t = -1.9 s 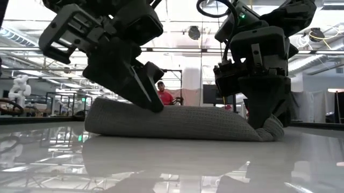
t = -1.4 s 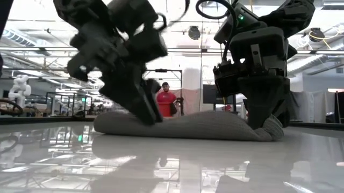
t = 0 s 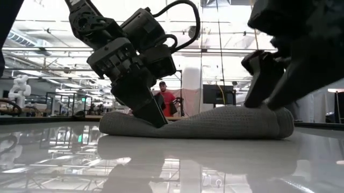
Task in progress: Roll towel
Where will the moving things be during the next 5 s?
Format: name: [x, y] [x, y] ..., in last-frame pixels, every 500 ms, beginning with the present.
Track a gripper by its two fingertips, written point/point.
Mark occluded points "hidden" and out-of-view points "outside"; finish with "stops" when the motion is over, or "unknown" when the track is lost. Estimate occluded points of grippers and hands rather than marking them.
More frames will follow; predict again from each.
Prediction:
gray waffle-weave towel: [204, 124] [189, 128] [184, 128] [191, 125] [203, 113] [198, 108] [199, 121] [195, 122] [189, 121] [185, 122] [178, 122]
robot's left gripper: [163, 136]/[156, 129] [161, 132]/[152, 124] [144, 133]/[122, 125] [137, 147]/[119, 152] [118, 121]/[116, 120] [115, 105]/[115, 103] [122, 127]/[122, 125] [114, 135]/[114, 132] [113, 137]/[113, 135] [115, 137]/[115, 135] [111, 133]/[111, 131]
robot's right gripper: [268, 105]/[247, 105] [261, 142]/[245, 134] [257, 147]/[257, 147] [258, 139]/[258, 139] [265, 91]/[265, 92] [282, 95]/[282, 97] [283, 135]/[283, 138] [289, 101]/[284, 118] [316, 72]/[282, 84] [287, 105]/[250, 109] [255, 134]/[250, 134]

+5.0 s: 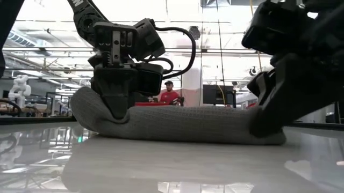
gray waffle-weave towel: [178, 122] [180, 124] [183, 121] [195, 120] [208, 118] [218, 117] [220, 115] [214, 115] [203, 110] [202, 105] [209, 110]
robot's left gripper: [111, 133]/[111, 131] [100, 110]/[92, 95] [77, 71]/[46, 48] [65, 106]/[21, 99] [106, 119]/[81, 125] [118, 108]/[96, 119] [135, 95]/[116, 105] [133, 128]/[114, 132] [87, 101]/[85, 100] [94, 94]/[92, 90] [114, 105]/[113, 102]
robot's right gripper: [255, 134]/[250, 134] [273, 129]/[272, 130] [260, 118]/[260, 120] [251, 109]/[252, 111] [253, 105]/[254, 108] [266, 105]/[266, 107] [265, 101]/[265, 103] [263, 101]/[263, 103] [280, 89]/[278, 97] outside outside

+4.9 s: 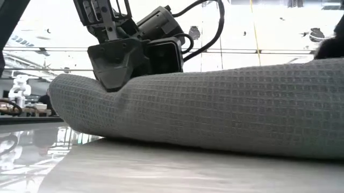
gray waffle-weave towel: [209, 109] [209, 112] [204, 113] [200, 114] [196, 118] [198, 121] [211, 130] [220, 130] [231, 127] [226, 124] [220, 122]
robot's left gripper: [113, 104]/[112, 100] [117, 108]/[117, 106] [117, 108]/[117, 107] [121, 109]/[119, 100] [160, 55]/[144, 22] [106, 69]/[59, 52] [142, 118]/[113, 121] [137, 149]/[120, 153] [138, 138]/[134, 137] [136, 110]/[133, 107] [135, 92]/[133, 88]
robot's right gripper: outside outside outside/[309, 58] [335, 109]/[297, 111] outside/[314, 146] [340, 147]/[309, 147] [340, 146]/[309, 147] [341, 133]/[311, 137] outside/[303, 82] outside/[301, 129] [330, 142]/[327, 143]

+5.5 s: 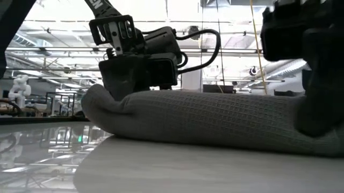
gray waffle-weave towel: [215, 120] [216, 123] [222, 121] [229, 122] [243, 119] [245, 118] [228, 115] [210, 112] [196, 113] [209, 114] [202, 117]
robot's left gripper: [118, 113]/[116, 106] [122, 130]/[114, 115] [153, 84]/[133, 64] [133, 106]/[102, 108] [154, 102]/[131, 111] [168, 110]/[146, 120] [142, 129]/[133, 131] [102, 98]/[99, 95] [74, 114]/[72, 110] [120, 114]/[119, 111] [123, 112]/[122, 108]
robot's right gripper: [327, 139]/[327, 141] [304, 138]/[305, 140] [293, 136]/[294, 139] [280, 131]/[282, 133] [275, 120]/[277, 123] [288, 118]/[290, 121] [286, 115]/[287, 118] [342, 109]/[342, 116] outside/[330, 101] outside/[341, 58] [303, 112]/[267, 103]

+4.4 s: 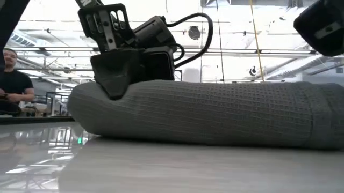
gray waffle-weave towel: [210, 114] [203, 116] [196, 119] [194, 121] [195, 121] [196, 121] [204, 124] [216, 127] [214, 118] [205, 104] [208, 111]
robot's left gripper: [115, 113]/[113, 110] [124, 113]/[123, 109] [120, 111]/[119, 106] [149, 101]/[137, 75] [147, 58]/[130, 42] [130, 68]/[99, 61] [118, 102]/[81, 105] [133, 131]/[102, 144] [95, 131]/[92, 130] [99, 79]/[98, 76] [90, 114]/[89, 112]
robot's right gripper: outside [312, 94]/[271, 91] [284, 132]/[263, 120] [280, 149]/[279, 148] [286, 151]/[285, 150] [292, 149]/[291, 150] [292, 148]/[291, 148] [289, 145]/[288, 145] [323, 121]/[321, 123] [338, 77]/[334, 87] [326, 53]/[309, 88]

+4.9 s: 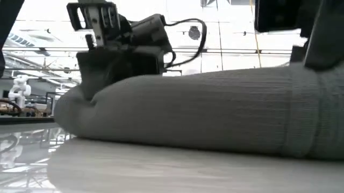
gray waffle-weave towel: [210, 112] [202, 111] [195, 111] [189, 112] [185, 114] [180, 115] [175, 114] [184, 113] [193, 112] [200, 112] [192, 106]
robot's left gripper: [93, 102]/[92, 100] [110, 115]/[109, 113] [119, 104]/[118, 102] [123, 92]/[123, 90] [130, 97]/[128, 85] [156, 63]/[142, 40] [140, 52]/[108, 33] [133, 84]/[109, 79] [126, 133]/[92, 135] [115, 140]/[106, 142] [64, 115]/[62, 112]
robot's right gripper: [317, 74]/[309, 100] outside [301, 83]/[270, 88] [265, 117]/[247, 115] [264, 139]/[253, 135] [267, 148]/[266, 148] [259, 135]/[259, 136] [230, 115]/[230, 116] [233, 105]/[233, 107] [223, 82]/[224, 91] outside/[234, 33]

